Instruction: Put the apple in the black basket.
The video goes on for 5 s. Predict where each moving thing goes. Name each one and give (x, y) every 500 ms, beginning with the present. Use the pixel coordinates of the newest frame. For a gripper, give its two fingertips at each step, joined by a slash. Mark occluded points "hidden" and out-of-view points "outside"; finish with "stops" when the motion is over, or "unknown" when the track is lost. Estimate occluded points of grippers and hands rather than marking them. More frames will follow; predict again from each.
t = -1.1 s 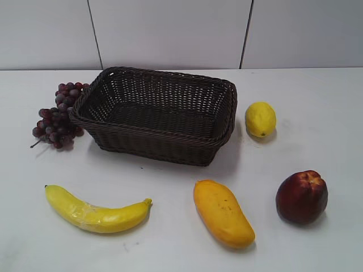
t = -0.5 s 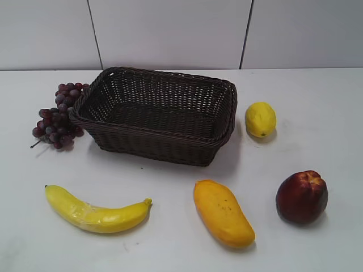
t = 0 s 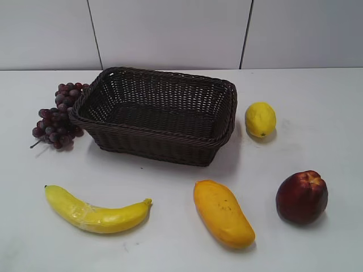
dark red apple: (302, 197) (302, 197) (302, 197) (302, 197) (302, 197) (302, 196) (271, 144) (221, 64) (176, 106) (161, 112) (162, 112)
black robot gripper: outside outside outside outside outside (290, 187)/(328, 187) (260, 135)/(296, 135) (211, 56)/(245, 54) (165, 102)/(191, 94) (142, 97)/(175, 88) (150, 55)/(184, 45)

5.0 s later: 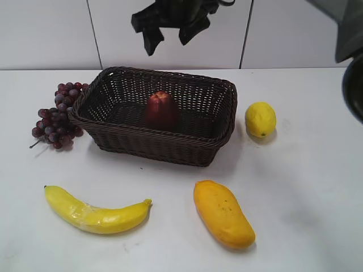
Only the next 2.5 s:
black robot gripper: (150, 55)/(184, 45) (280, 74)/(316, 70) (341, 109)/(362, 107) outside outside outside

